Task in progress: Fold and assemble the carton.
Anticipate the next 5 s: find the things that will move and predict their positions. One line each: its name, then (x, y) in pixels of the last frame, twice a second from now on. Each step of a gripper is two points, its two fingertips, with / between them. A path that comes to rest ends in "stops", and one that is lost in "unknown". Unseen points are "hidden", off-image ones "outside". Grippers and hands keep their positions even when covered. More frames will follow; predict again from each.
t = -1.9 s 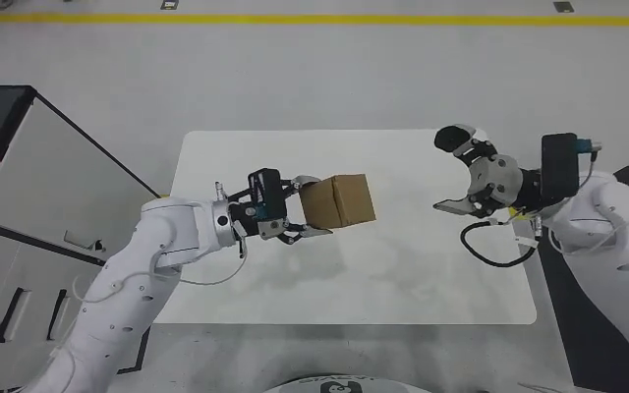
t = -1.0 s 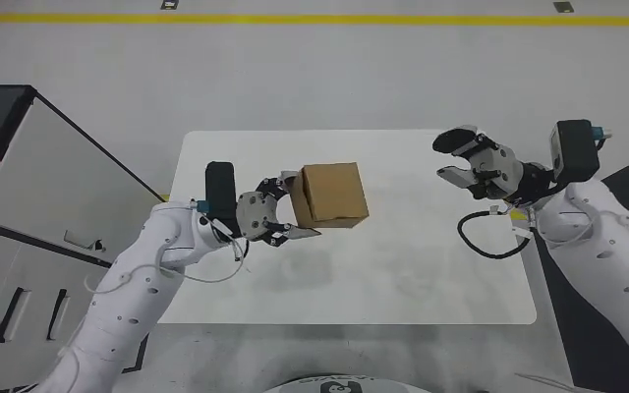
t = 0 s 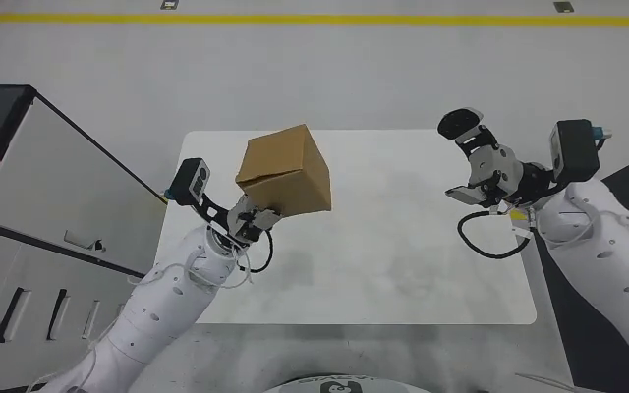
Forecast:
brown cardboard carton: (286, 173) (303, 196) (320, 219) (338, 240) (347, 252) (350, 239) (352, 228) (347, 218) (344, 219) (346, 228) (350, 238)
robot's left gripper: (288, 162)/(278, 215) (296, 167)/(286, 223) (319, 195)/(316, 268) (325, 198)/(326, 276) (330, 217)/(336, 281) (336, 205)/(344, 267) (329, 191)/(343, 252) (324, 184)/(339, 241) (320, 193)/(332, 233) (322, 202)/(333, 232) (327, 218)/(341, 235)

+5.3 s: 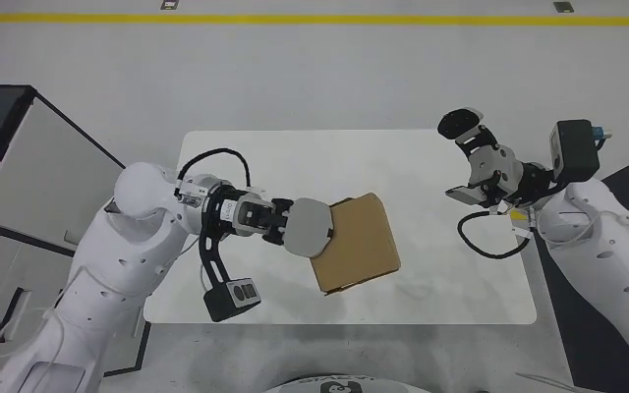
brown cardboard carton: (353, 244) (356, 222) (362, 214) (362, 177) (349, 173) (336, 169) (331, 171) (338, 184) stops
robot's left gripper: (330, 233)/(344, 239) (332, 200)/(346, 232) (338, 189)/(350, 228) (338, 145)/(354, 204) (320, 136)/(338, 198) (323, 146)/(333, 206) (314, 152)/(318, 210) (324, 161)/(326, 221) stops
robot's right gripper: (447, 197)/(447, 113) (447, 197)/(447, 113) (447, 197)/(447, 113) (447, 197)/(447, 113) (417, 222)/(417, 129) (411, 227)/(408, 132) (399, 233)/(395, 140) (390, 234)/(386, 146) (374, 232)/(367, 150) (366, 229)/(357, 152) (357, 221)/(349, 155)

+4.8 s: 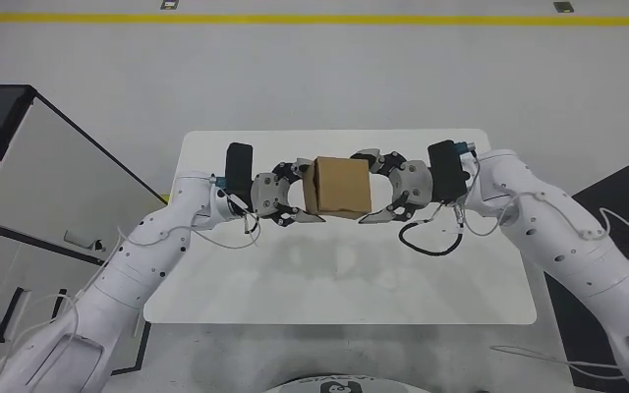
brown cardboard carton: (337, 188) (335, 187) (336, 186) (343, 186) (352, 185) (352, 186) (345, 190) (345, 182) (347, 171) (348, 157) (349, 142)
robot's left gripper: (326, 165)/(325, 223) (323, 164)/(323, 221) (314, 150)/(315, 230) (298, 143)/(303, 221) (279, 139)/(289, 215) (254, 144)/(266, 219) stops
robot's right gripper: (360, 225)/(352, 153) (352, 212)/(346, 161) (352, 210)/(347, 160) (357, 213)/(353, 164) (364, 209)/(362, 162) (368, 209)/(368, 165) (353, 215)/(357, 163) (355, 203)/(366, 148) (354, 203)/(365, 149) (361, 173)/(379, 128) (355, 172)/(371, 132)

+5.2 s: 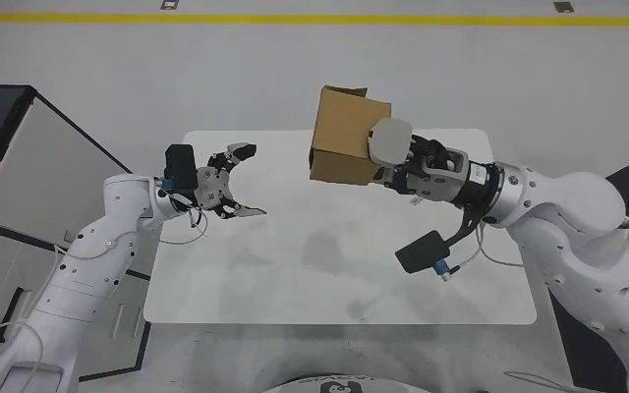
brown cardboard carton: (349, 137) (353, 133) (357, 129) (357, 133) (359, 137) (366, 141) (375, 141) (380, 142) (383, 145) (392, 147) (396, 152)
robot's right gripper: (356, 167)/(371, 133) (364, 157)/(375, 138) (366, 155)/(376, 139) (367, 157)/(373, 149) (372, 155)/(369, 160) (379, 156)/(378, 161) (380, 169)/(394, 147) (383, 171)/(406, 140) (382, 175)/(409, 141) (390, 183)/(431, 133) (392, 188)/(431, 132)

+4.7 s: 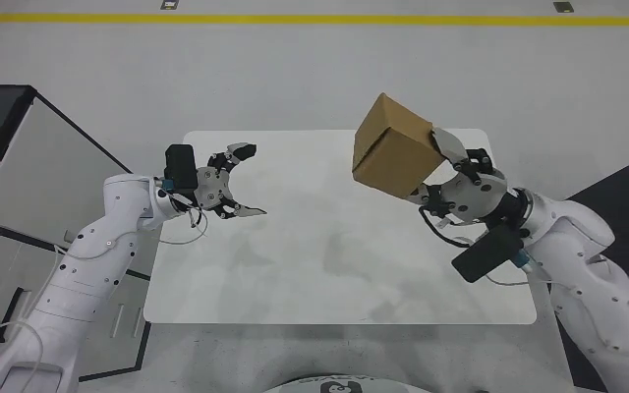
brown cardboard carton: (397, 147) (396, 154) (387, 160) (378, 165) (369, 171) (371, 171) (378, 175) (374, 182) (353, 200) (354, 204) (351, 210)
robot's left gripper: (254, 144)/(266, 219) (254, 144)/(266, 219) (254, 144)/(266, 219) (254, 144)/(266, 219) (254, 144)/(266, 219) (252, 141)/(265, 215) (223, 127)/(241, 201) stops
robot's right gripper: (390, 183)/(432, 132) (395, 192)/(425, 133) (395, 194)/(416, 135) (399, 188)/(415, 132) (372, 202)/(389, 154) (373, 202)/(390, 156) (382, 202)/(398, 161) (374, 204)/(390, 169) (353, 218)/(366, 187) (354, 219)/(369, 192) (349, 228)/(364, 201)

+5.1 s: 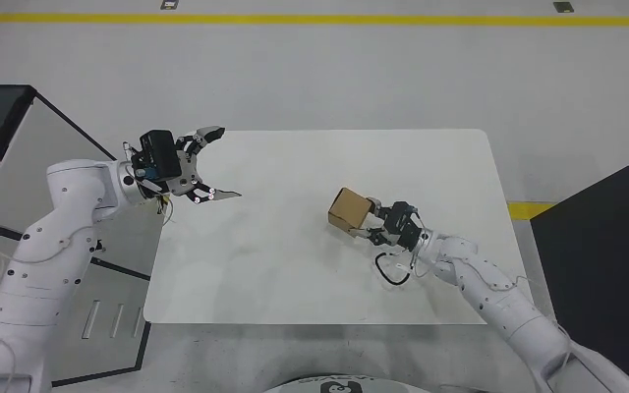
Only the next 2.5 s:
robot's right gripper: (349, 228)/(364, 201) (348, 231)/(365, 207) (346, 235)/(362, 211) (349, 245)/(374, 204) (363, 246)/(388, 204) (397, 239)/(422, 196)

